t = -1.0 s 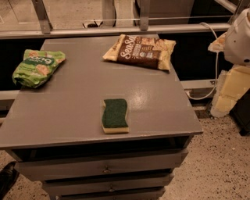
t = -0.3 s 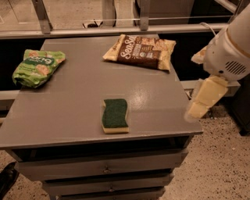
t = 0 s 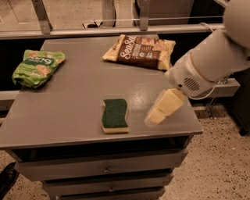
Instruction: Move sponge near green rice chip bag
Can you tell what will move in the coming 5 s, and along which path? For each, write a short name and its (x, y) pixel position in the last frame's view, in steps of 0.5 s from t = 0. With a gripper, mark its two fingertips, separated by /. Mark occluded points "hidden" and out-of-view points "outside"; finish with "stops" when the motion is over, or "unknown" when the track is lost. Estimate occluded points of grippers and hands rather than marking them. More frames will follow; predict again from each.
green and yellow sponge: (115, 116) (115, 116) (115, 116) (118, 112) (120, 107) (122, 103) (127, 92) (119, 89) (101, 80) (83, 77) (67, 77)
robot gripper with yellow fingers: (149, 123)/(152, 111) (124, 124)/(128, 112) (104, 130)/(108, 116) (107, 126)/(110, 114) (111, 121)/(112, 112) (114, 117)/(113, 108) (120, 108)/(118, 98) (112, 105)/(111, 96) (95, 96)/(93, 87) (76, 91)/(76, 83) (60, 90)/(61, 82)

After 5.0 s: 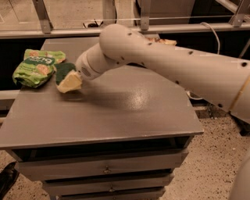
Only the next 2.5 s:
green and yellow sponge: (67, 77) (59, 81) (58, 82) (60, 82) stops
robot gripper with yellow fingers: (60, 90)/(61, 82) (52, 94)/(54, 85) (51, 95)/(53, 86) (52, 96)/(55, 84) (56, 93)/(60, 82) (61, 91)/(64, 80)

